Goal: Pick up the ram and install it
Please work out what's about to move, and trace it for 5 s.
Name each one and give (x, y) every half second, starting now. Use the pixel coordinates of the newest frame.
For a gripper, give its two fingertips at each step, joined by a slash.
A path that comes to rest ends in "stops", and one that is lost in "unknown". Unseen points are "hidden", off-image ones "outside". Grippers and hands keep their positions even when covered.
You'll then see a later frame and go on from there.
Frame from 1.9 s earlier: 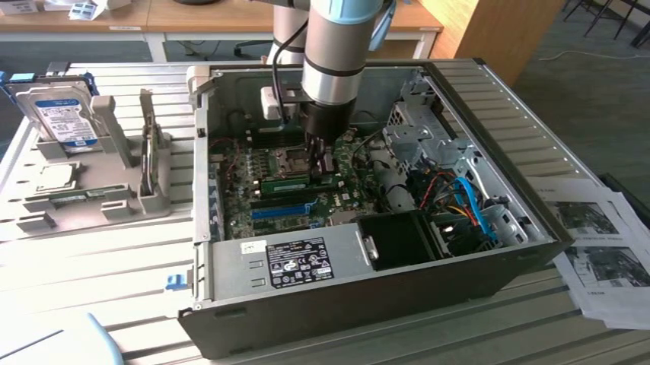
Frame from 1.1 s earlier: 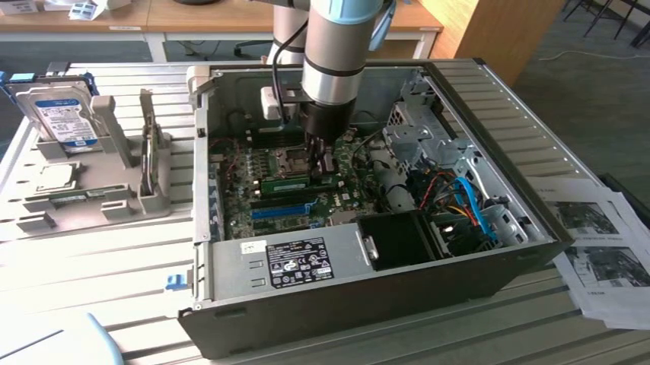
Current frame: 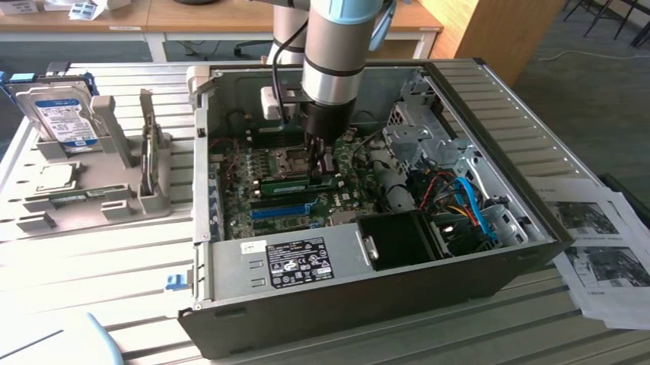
black robot gripper: (316, 184)/(315, 179) (316, 183)/(315, 179) (316, 181)/(315, 177) (317, 177)/(316, 173) (317, 173)/(316, 169) (318, 168)/(317, 164) (319, 163)/(318, 159) (320, 157)/(319, 153) (321, 151)/(320, 147) (322, 146)/(321, 142) (323, 141)/(322, 137)

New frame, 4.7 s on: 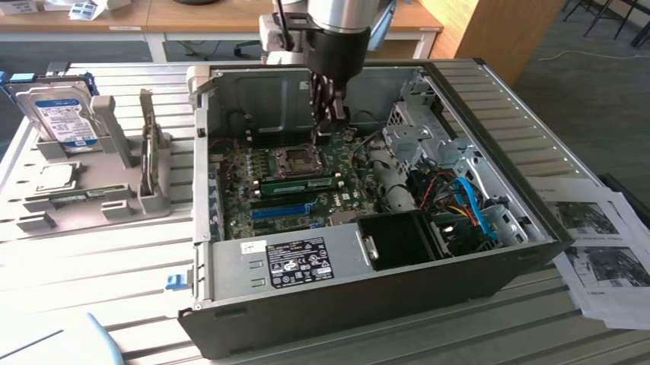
black robot gripper: (322, 144)/(321, 140) (323, 139)/(322, 135) (324, 134)/(323, 130) (324, 129)/(323, 125) (325, 124)/(324, 120) stops

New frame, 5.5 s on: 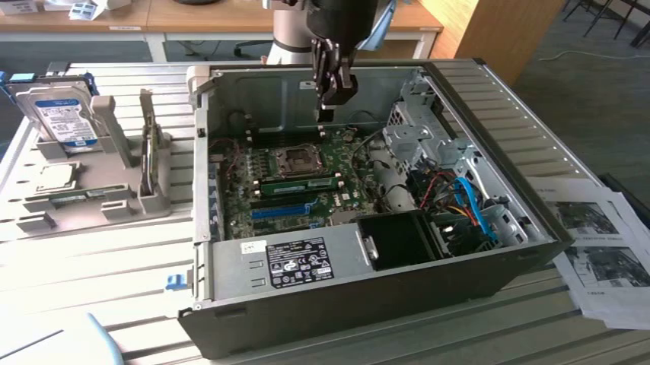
black robot gripper: (325, 121)/(324, 117) (332, 120)/(331, 116) (338, 120)/(337, 116) (341, 120)/(340, 116) (345, 120)/(343, 116) (349, 120)/(347, 116) (351, 120)/(349, 116) (351, 121)/(349, 116) (350, 122)/(348, 118) (350, 126)/(348, 121) (350, 128)/(348, 124)

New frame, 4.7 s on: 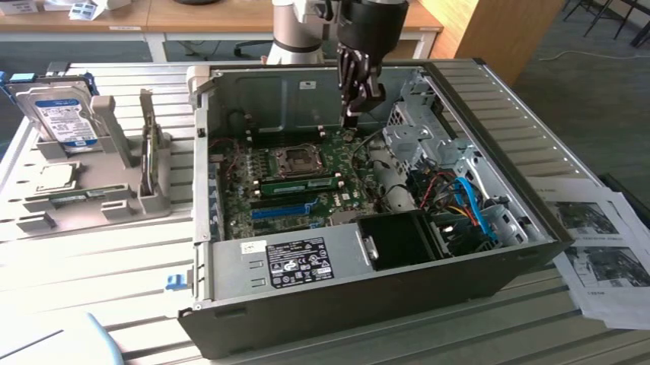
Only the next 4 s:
black robot gripper: (350, 127)/(348, 123) (350, 129)/(348, 125) (349, 132)/(347, 128) (349, 135)/(347, 131) (349, 137)/(347, 133) (349, 141)/(347, 136) (348, 145)/(346, 141) (348, 149)/(346, 145) (347, 152)/(345, 148)

